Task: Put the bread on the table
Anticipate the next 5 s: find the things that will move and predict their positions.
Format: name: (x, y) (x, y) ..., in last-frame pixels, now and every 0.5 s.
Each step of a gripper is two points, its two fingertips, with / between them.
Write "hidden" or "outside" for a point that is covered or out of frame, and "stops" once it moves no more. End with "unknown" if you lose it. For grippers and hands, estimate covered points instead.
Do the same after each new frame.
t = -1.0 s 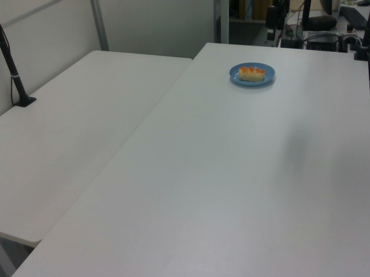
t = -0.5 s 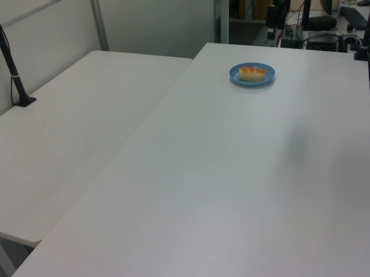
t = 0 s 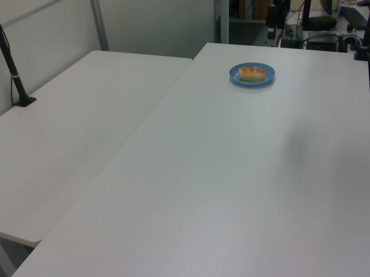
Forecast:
golden bread loaf: (252, 74) (252, 74) (252, 74) (252, 74) (252, 74) (252, 73) (261, 61) (292, 49) (310, 59) (312, 70) (313, 71)
gripper: (280, 30)/(271, 39) (284, 25)/(274, 35) (279, 26)/(272, 37) (274, 38)/(265, 48) (266, 59)/(258, 70) (262, 71)/(256, 80) (266, 61)/(262, 67) (301, 44)/(299, 50) (323, 54)/(323, 59) (320, 68)/(319, 74) (323, 63)/(322, 74)

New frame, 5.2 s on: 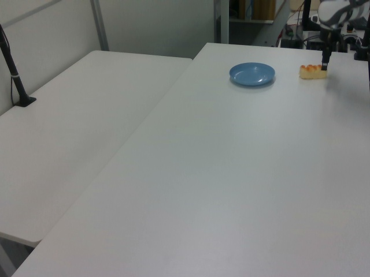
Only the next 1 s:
gripper: (326, 61)/(324, 70) (321, 27)/(310, 31) (293, 26)/(277, 30)

